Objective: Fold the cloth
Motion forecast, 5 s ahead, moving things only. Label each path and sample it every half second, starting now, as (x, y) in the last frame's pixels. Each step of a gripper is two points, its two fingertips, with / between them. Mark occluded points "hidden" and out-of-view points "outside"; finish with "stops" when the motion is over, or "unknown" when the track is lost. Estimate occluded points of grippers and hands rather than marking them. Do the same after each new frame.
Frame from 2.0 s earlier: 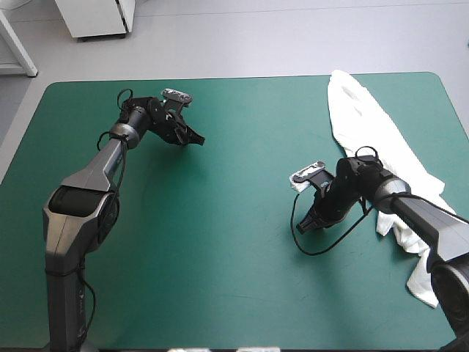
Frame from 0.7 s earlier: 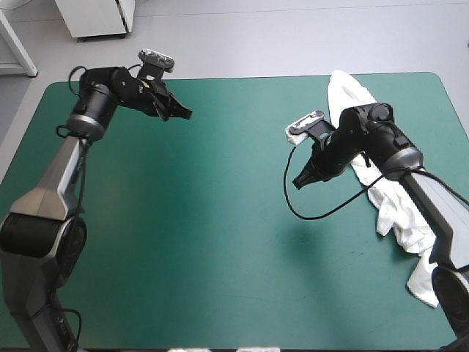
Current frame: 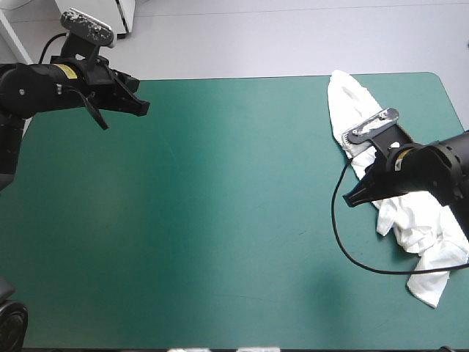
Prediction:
white T-shirt: (394, 181) (394, 181) (394, 181) (394, 181) (366, 182) (333, 184) (280, 207) (259, 213) stops
left gripper: (132, 82)/(136, 87) (141, 100)/(146, 104) (144, 105)/(149, 109) (144, 105)/(149, 109) (133, 104)/(137, 109) (119, 103)/(124, 109) (114, 104)/(119, 109) (115, 105)/(120, 110) (120, 112)/(125, 117) (160, 112)/(170, 119) (182, 129)/(194, 137)
right gripper: (367, 175)/(372, 169) (385, 179)/(405, 173) (389, 173)/(414, 170) (392, 179)/(400, 177) (348, 184)/(353, 183) (296, 191)/(301, 189) (241, 223)/(245, 221) (230, 222)/(236, 219) (260, 188)/(278, 177) (317, 186)/(339, 176) (328, 196)/(350, 185)

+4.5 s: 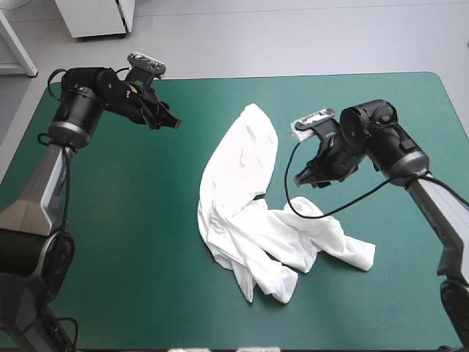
white T-shirt: (259, 213) (259, 213) (259, 213) (259, 213) (259, 213) (259, 213) (259, 213) (258, 212) (255, 208) (247, 159) (241, 118)
left gripper: (160, 112)/(169, 119) (181, 129)/(194, 137) (203, 146)/(219, 155) (209, 150)/(225, 160) (216, 153)/(226, 160) (219, 156)/(222, 158) (218, 157)/(221, 160) (212, 152)/(216, 154) (200, 140)/(204, 142) (145, 81)/(149, 85) (51, 39)/(54, 44)
right gripper: (317, 186)/(339, 176) (328, 196)/(350, 185) (339, 206)/(361, 195) (340, 209)/(361, 197) (355, 245)/(376, 232) (349, 264)/(367, 253) (348, 268)/(360, 260) (345, 252)/(349, 249) (338, 219)/(342, 216) (370, 119)/(375, 116) (439, 65)/(444, 61)

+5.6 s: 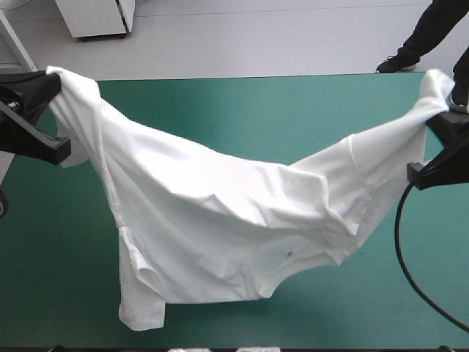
white T-shirt: (232, 202) (238, 208) (245, 214) (241, 209) stops
left gripper: (53, 77)/(56, 83) (105, 97)/(109, 102) (156, 117)/(160, 121) (164, 120)/(168, 123) (147, 132)/(164, 142) (123, 183)/(142, 193) (134, 248)/(152, 257) (142, 252)/(160, 261) (146, 252)/(155, 258) (149, 253)/(153, 256) (150, 254)/(154, 256)
right gripper: (428, 122)/(433, 117) (388, 134)/(393, 130) (349, 144)/(353, 141) (344, 137)/(350, 136) (352, 134)/(369, 128) (357, 153)/(373, 145) (356, 188)/(371, 178) (357, 188)/(373, 178) (350, 190)/(366, 181) (347, 189)/(360, 182) (348, 187)/(356, 183)

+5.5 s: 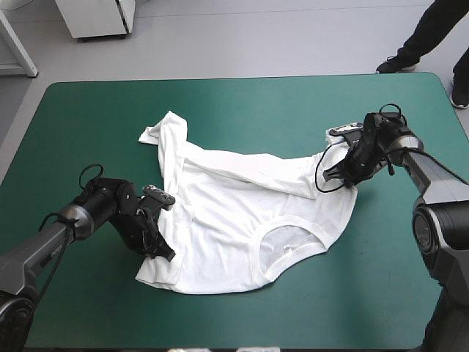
white T-shirt: (242, 209) (232, 174) (226, 149) (240, 168) (255, 187) (256, 189) (253, 184) (253, 188) (254, 193) stops
left gripper: (151, 254)/(155, 257) (113, 169)/(117, 172) (76, 96)/(80, 101) (42, 86)/(44, 91) (8, 76)/(8, 82) (55, 68)/(57, 73) (128, 60)/(131, 64) (166, 79)/(169, 82) (169, 101)/(177, 105) (166, 109)/(182, 115) (138, 155)/(156, 164)
right gripper: (348, 186)/(352, 183) (361, 136)/(365, 133) (378, 93)/(382, 89) (419, 81)/(421, 76) (459, 69)/(460, 64) (427, 66)/(428, 62) (371, 66)/(375, 63) (342, 88)/(346, 85) (339, 111)/(346, 107) (341, 121)/(354, 115) (347, 155)/(360, 146)

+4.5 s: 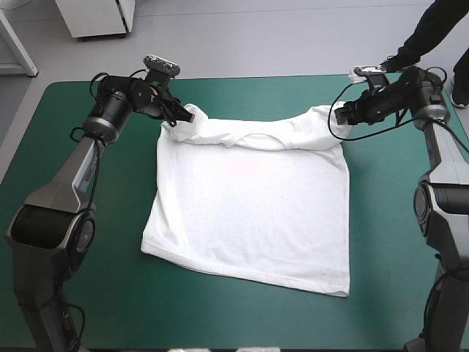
white T-shirt: (254, 194) (254, 194) (254, 194) (254, 194) (254, 194) (254, 194) (254, 194) (254, 194) (254, 194) (254, 194) (249, 174)
left gripper: (166, 109)/(182, 116) (136, 159)/(154, 167) (125, 204)/(144, 214) (140, 233)/(158, 242) (147, 239)/(159, 245) (152, 242)/(155, 245) (155, 243)/(158, 246) (157, 244)/(161, 247) (158, 244)/(161, 247) (155, 239)/(159, 242) (144, 191)/(148, 195)
right gripper: (341, 122)/(355, 115) (348, 157)/(361, 148) (353, 190)/(366, 179) (356, 213)/(371, 202) (353, 242)/(370, 231) (345, 279)/(361, 269) (333, 291)/(350, 281) (326, 291)/(341, 282) (330, 286)/(335, 283) (336, 283)/(339, 280) (346, 216)/(350, 213)

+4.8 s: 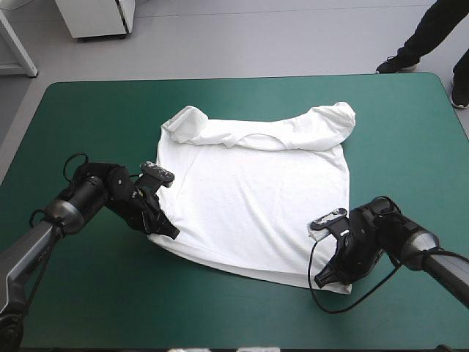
white T-shirt: (254, 194) (242, 148) (240, 133) (237, 117) (228, 110) (227, 69) (231, 52) (243, 83) (245, 127) (242, 185) (243, 211)
left gripper: (152, 230)/(156, 233) (133, 137)/(136, 142) (67, 68)/(71, 71) (0, 0)/(4, 0) outside outside outside (148, 44)/(151, 47) (144, 139)/(147, 142) (130, 246)/(133, 249) (131, 285)/(134, 288)
right gripper: (337, 281)/(341, 278) (359, 128)/(363, 124) outside outside outside outside outside (352, 63)/(356, 61) (354, 149)/(358, 147) (367, 240)/(371, 236) (373, 289)/(376, 285)

